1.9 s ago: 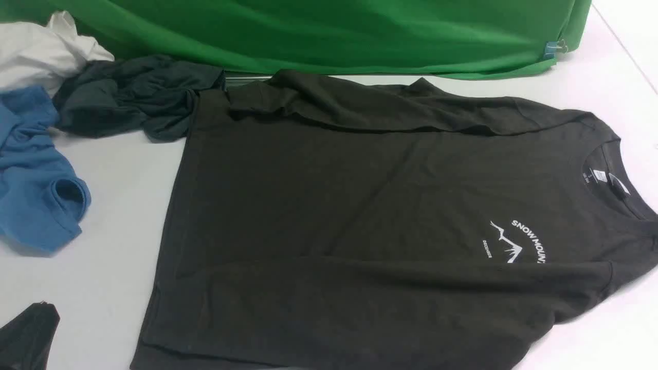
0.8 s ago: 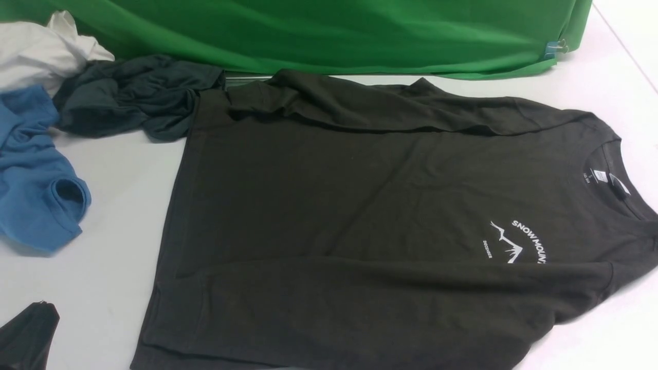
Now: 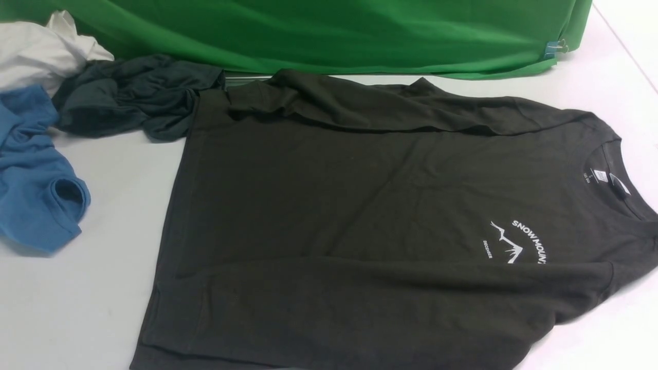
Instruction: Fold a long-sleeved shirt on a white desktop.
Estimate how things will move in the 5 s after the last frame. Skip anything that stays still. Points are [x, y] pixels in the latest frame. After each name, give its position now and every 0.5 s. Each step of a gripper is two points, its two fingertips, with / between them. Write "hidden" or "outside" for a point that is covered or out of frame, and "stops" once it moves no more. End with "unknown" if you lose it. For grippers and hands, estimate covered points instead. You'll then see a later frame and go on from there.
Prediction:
robot's left gripper: outside outside outside [123, 173]/[128, 173] [129, 263]/[164, 261] [155, 282]/[202, 281] [172, 283]/[187, 283] [180, 282]/[181, 282] [157, 281]/[194, 280] [174, 287]/[200, 287] [186, 288]/[189, 288]
robot's right gripper: outside outside outside [505, 191]/[525, 181] [478, 199]/[497, 189] [473, 206]/[491, 197] [471, 198]/[490, 188] stops

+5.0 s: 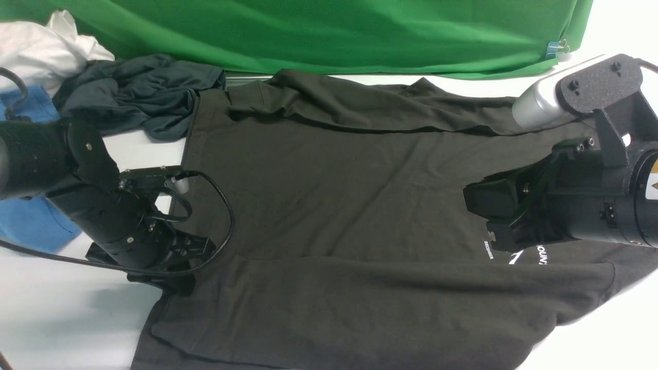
robot's left gripper: [186, 288]/[189, 288] [182, 272]/[193, 273] [176, 268]/[195, 268] [182, 275]/[203, 275] [194, 285]/[200, 285] [191, 256]/[194, 256] [184, 188]/[187, 189] [189, 112]/[192, 113] [205, 103]/[208, 104] [209, 108]/[219, 111] [198, 63]/[245, 58]
robot's right gripper: [470, 197]/[489, 188] [469, 190]/[488, 181] [468, 187]/[487, 178] [467, 188]/[487, 179] [467, 185]/[486, 176] [466, 179]/[486, 171] [466, 170]/[486, 162] [466, 164]/[486, 154] [467, 165]/[487, 155] [504, 171]/[524, 163] [531, 138]/[565, 133]

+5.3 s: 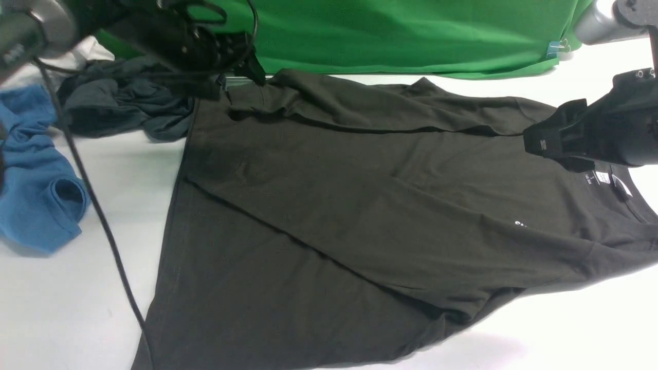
robot's left gripper: [222, 95]/[264, 81] [229, 102]/[252, 85] [239, 115]/[256, 97] [241, 105]/[248, 98] [238, 73]/[240, 72] [237, 96]/[240, 95] [214, 121]/[216, 121] [218, 134]/[221, 134] [224, 176]/[227, 175] [204, 208]/[243, 202] [123, 286]/[188, 279]
robot's right gripper: [529, 140]/[563, 134] [528, 131]/[562, 126] [527, 129]/[561, 125] [527, 126]/[561, 122] [527, 129]/[561, 125] [527, 138]/[561, 133] [545, 126]/[581, 120] stops

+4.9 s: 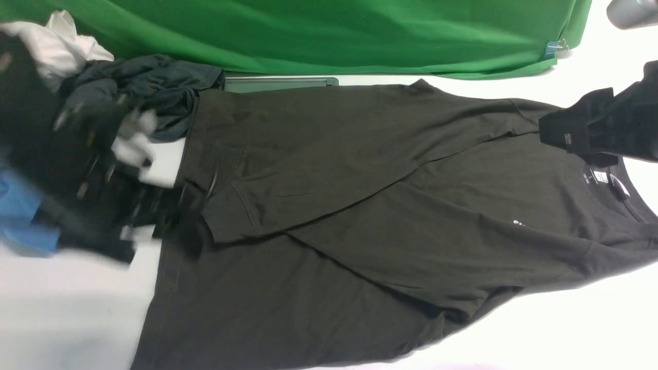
dark gray long-sleeved shirt: [373, 216] [373, 216] [371, 217] [365, 217] [365, 221] [374, 226] [393, 225] [395, 193] [401, 167] [408, 163] [409, 164]
robot's left gripper: [133, 253]/[195, 248] outside/[184, 367] outside [96, 304]/[100, 304] [87, 296]/[91, 295] [93, 301]/[97, 300] [98, 289]/[102, 288] [127, 180]/[130, 180] [178, 58]/[180, 58] [198, 92]/[209, 90] [172, 29]/[217, 30]
robot's right gripper: [545, 128]/[581, 122] [545, 118]/[581, 112] [566, 166]/[602, 153] [601, 258]/[623, 230] [577, 337]/[581, 302] [561, 316]/[562, 313] [620, 336]/[621, 332] [606, 266]/[607, 263] [583, 139]/[584, 136] [559, 129]/[584, 107] [494, 122]/[500, 117]

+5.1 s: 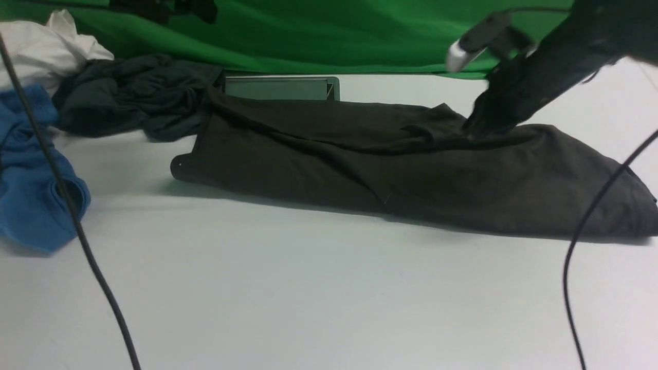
robot's left gripper: [172, 15]/[213, 16] [189, 59]/[190, 59] [203, 56]/[204, 56] [226, 91]/[227, 91] [243, 178]/[244, 178] [244, 180]/[245, 179] [245, 174]/[246, 174] [225, 77]/[239, 73] [243, 109]/[271, 95] [256, 109]/[279, 96] [262, 77]/[270, 72]
robot's right gripper: [469, 133]/[470, 132] [436, 109]/[437, 108] [435, 59]/[439, 58] [368, 147]/[369, 146] [364, 142]/[365, 141] [397, 62]/[399, 61] [332, 108]/[347, 93] [388, 154]/[389, 153] [368, 166]/[369, 165] stops

